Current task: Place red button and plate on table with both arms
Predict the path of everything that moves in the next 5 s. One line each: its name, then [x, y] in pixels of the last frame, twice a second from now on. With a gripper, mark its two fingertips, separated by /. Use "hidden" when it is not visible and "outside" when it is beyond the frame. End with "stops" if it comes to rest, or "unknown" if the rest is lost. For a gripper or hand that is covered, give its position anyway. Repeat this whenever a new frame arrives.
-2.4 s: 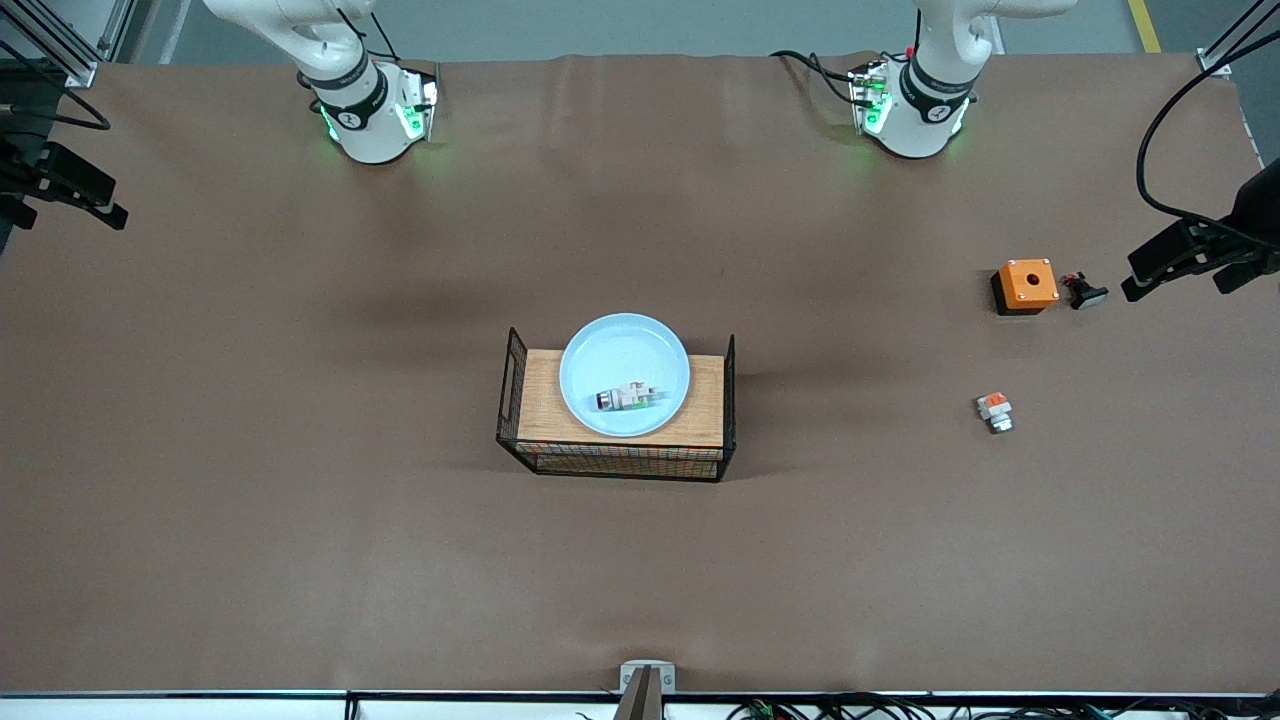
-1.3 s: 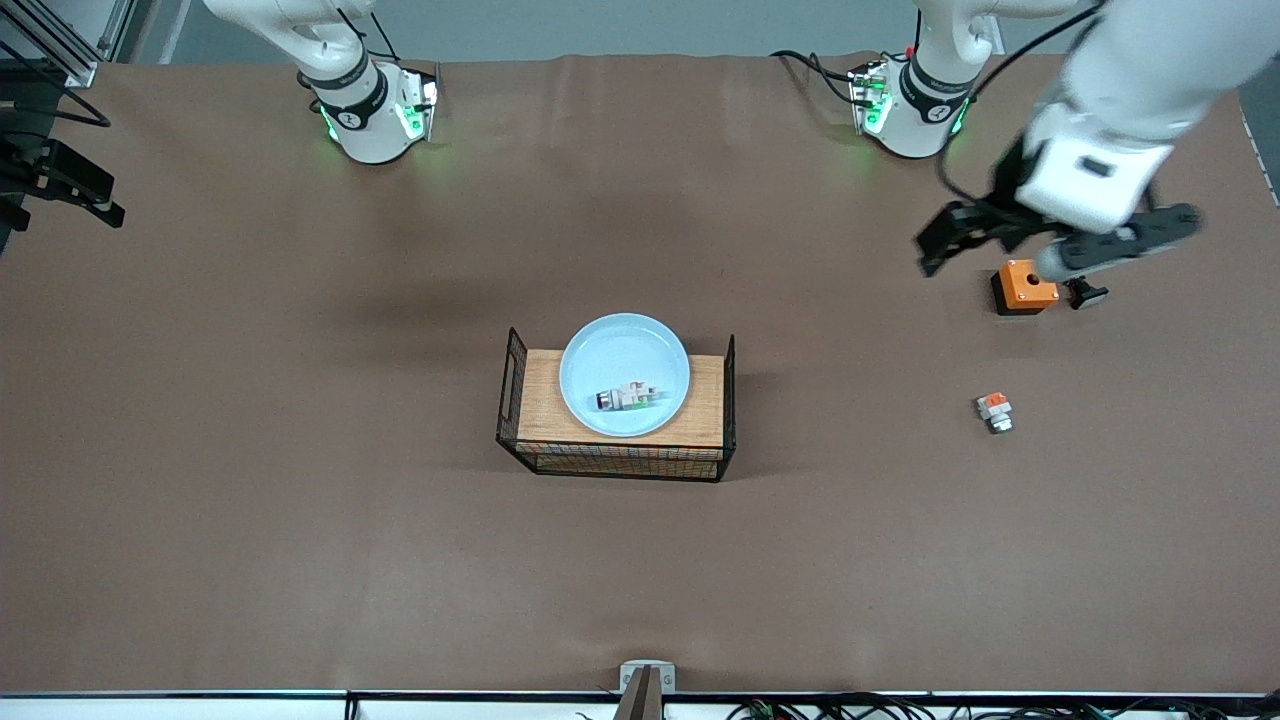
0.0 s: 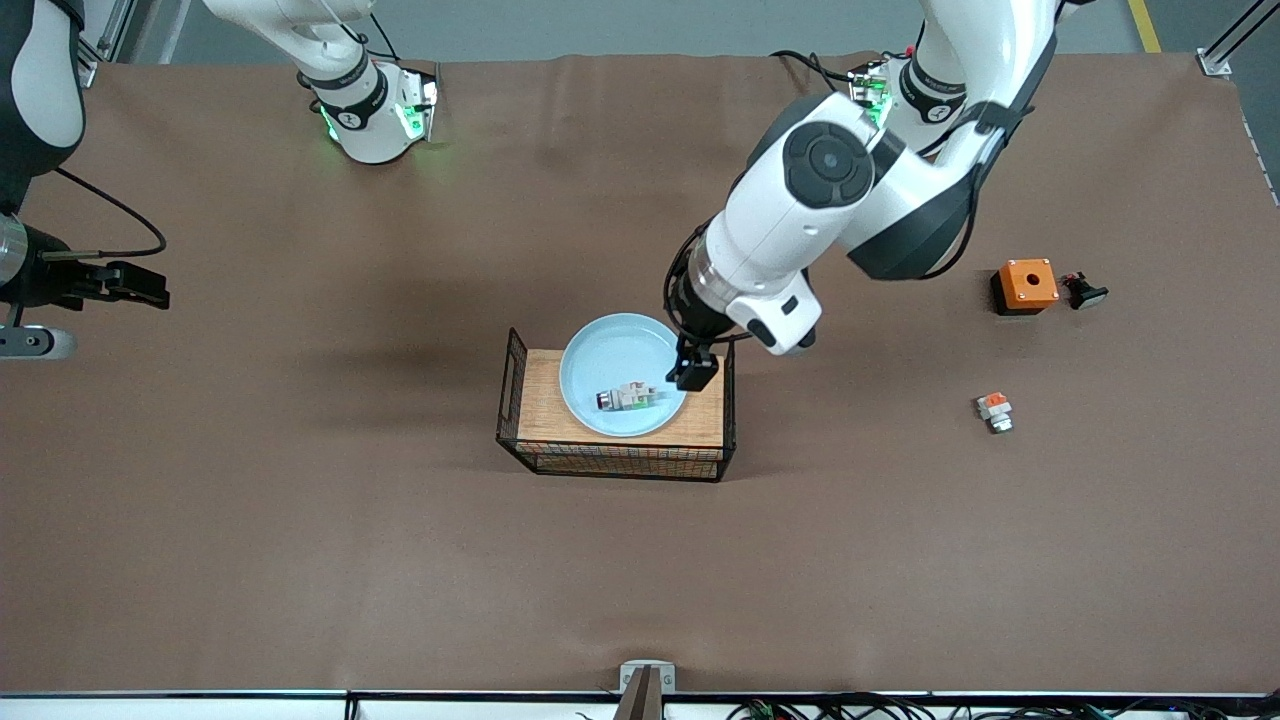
grey push button with dark red cap: [626, 398] [626, 398] [626, 398] [626, 398] [626, 398] [626, 397] [623, 394] [620, 394] [630, 374] [709, 347] [803, 319]
robot's left gripper: [672, 378]/[669, 312] [638, 408]/[634, 345] [629, 413]/[626, 352] [626, 411]/[622, 351] [630, 414]/[627, 355] [636, 412]/[631, 373] [634, 404]/[632, 383] [631, 406]/[628, 384] [639, 392]/[637, 369] [706, 372]/[709, 349] [819, 336]/[833, 316]
robot's right gripper: [85, 302]/[164, 301] [108, 295]/[180, 306] [141, 284]/[205, 310] [160, 281]/[223, 309] [159, 281]/[222, 309] [186, 276]/[247, 309] [308, 256]/[362, 300] [379, 243]/[423, 294] [388, 239]/[432, 291] [416, 235]/[456, 288] [486, 226]/[512, 283]

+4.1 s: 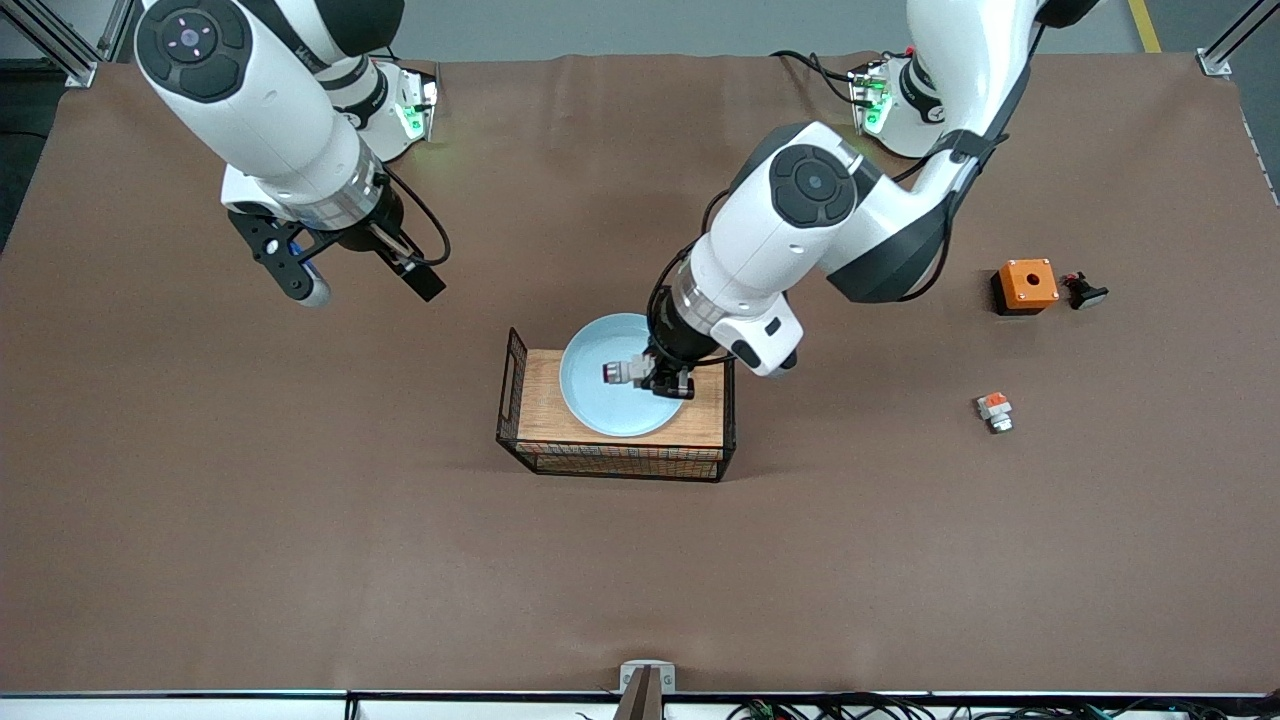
grey push button with dark red cap: [632, 370] [727, 342] [821, 314] [889, 308] [898, 326] [908, 347] [906, 365] [904, 381] [906, 389] stops
robot's left gripper: [648, 386]/[646, 362] [726, 366]/[731, 342] [834, 333]/[851, 315] [885, 329]/[906, 324] [886, 345]/[907, 346] [899, 365]/[919, 366] [905, 385]/[924, 387] [895, 395]/[914, 398] [890, 405]/[933, 409] [937, 403]/[998, 407] [1041, 354]/[1113, 358]
robot's right gripper: [392, 238]/[435, 290] [427, 235]/[466, 287] [499, 226]/[521, 284] [549, 243]/[562, 301] [582, 276]/[593, 330] [595, 308]/[606, 361] [586, 330]/[595, 384] stops

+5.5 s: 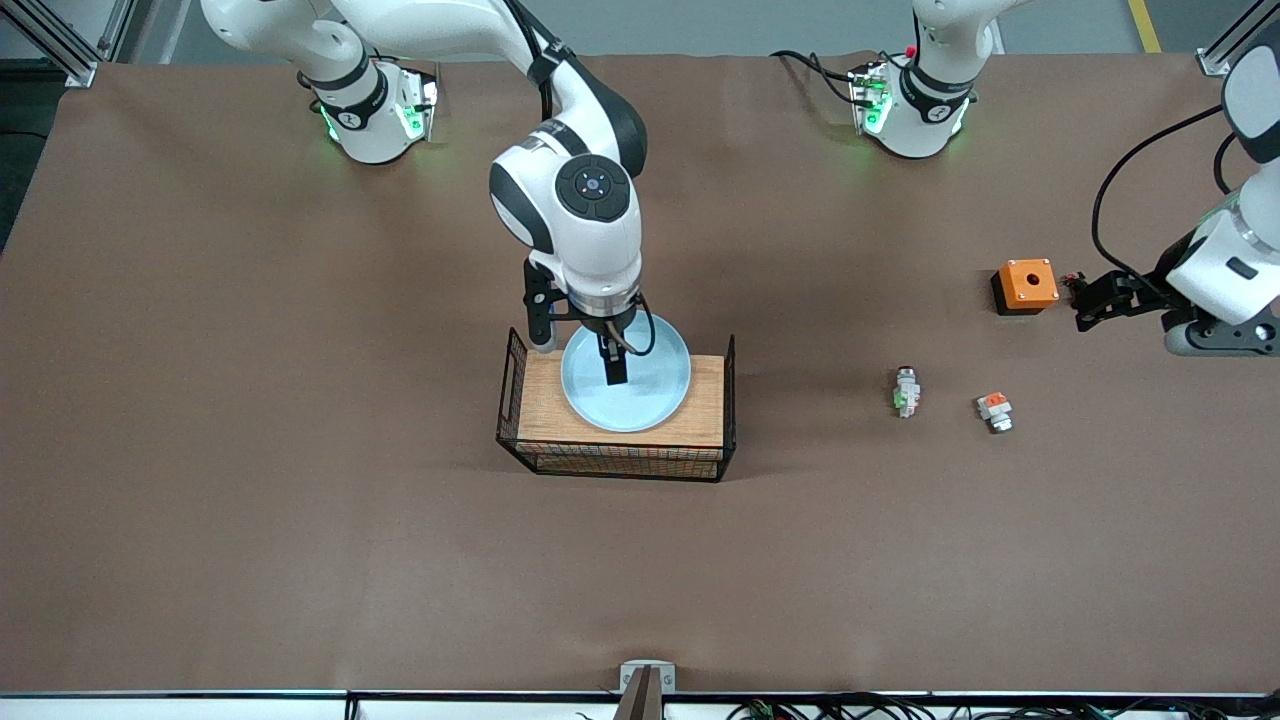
light blue plate: [626, 370] [626, 370] [625, 370] [624, 370] [638, 388] [641, 392] [636, 345] [533, 257] [364, 323] [278, 369] [276, 370]
robot's left gripper: [1083, 325]/[1162, 325] [1104, 308]/[1188, 306] [1115, 295]/[1201, 293] [1130, 294]/[1220, 292] [1161, 295]/[1246, 291] [1145, 301]/[1228, 299] [1114, 309]/[1197, 309] [1110, 312]/[1192, 313] [1119, 291]/[1203, 291] stops
robot's right gripper: [607, 322]/[615, 376] [636, 291]/[648, 343] [631, 295]/[642, 347] [629, 314]/[637, 342] [629, 331]/[629, 335] [624, 336]/[625, 339] [624, 294]/[625, 297] [495, 183]/[497, 185] [264, 312]/[266, 313] [254, 319]/[257, 320] [219, 344]/[221, 345]

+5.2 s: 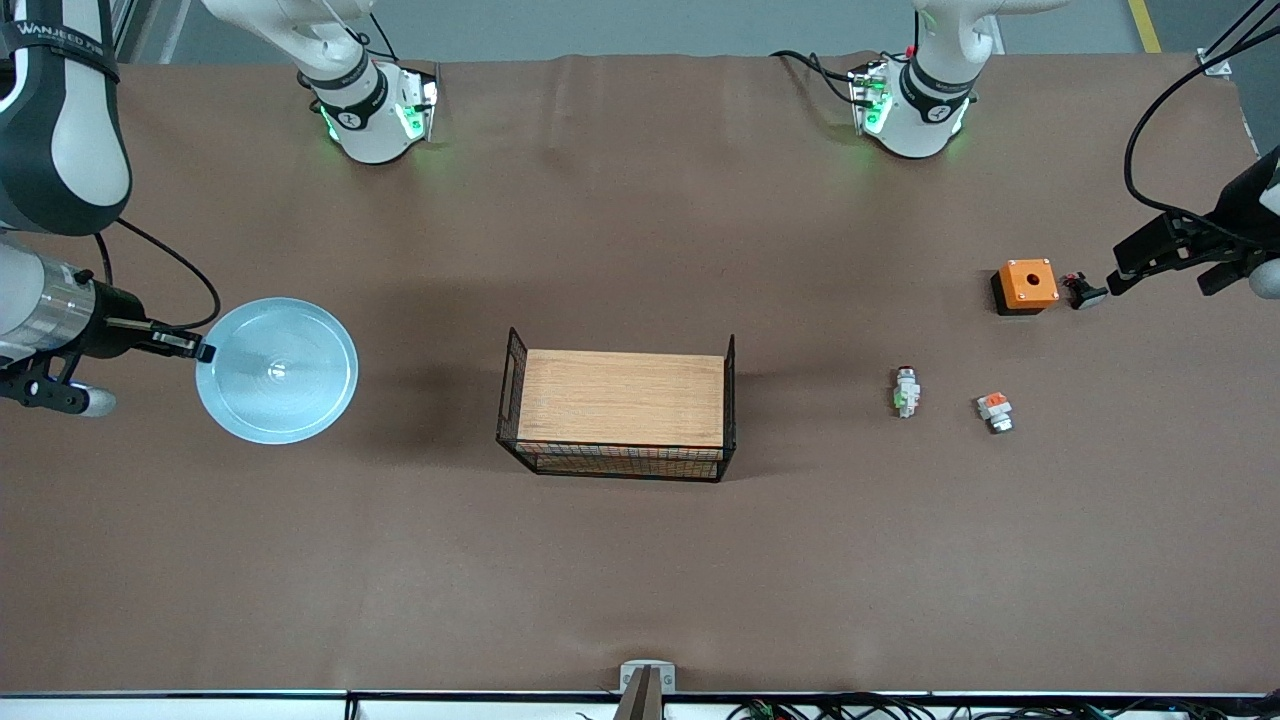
light blue plate: [276, 370] [273, 367] [269, 373] [275, 401] [294, 411] [304, 416] stops
robot's right gripper: [207, 354]/[210, 354] [215, 354]/[217, 354] [203, 353]/[205, 353] [220, 398]/[222, 398] [250, 411]/[251, 411] [218, 436]/[240, 432] [177, 418]/[230, 412] [141, 341]/[210, 342] [98, 315]/[173, 317] [80, 303]/[158, 307] [70, 257]/[149, 267]

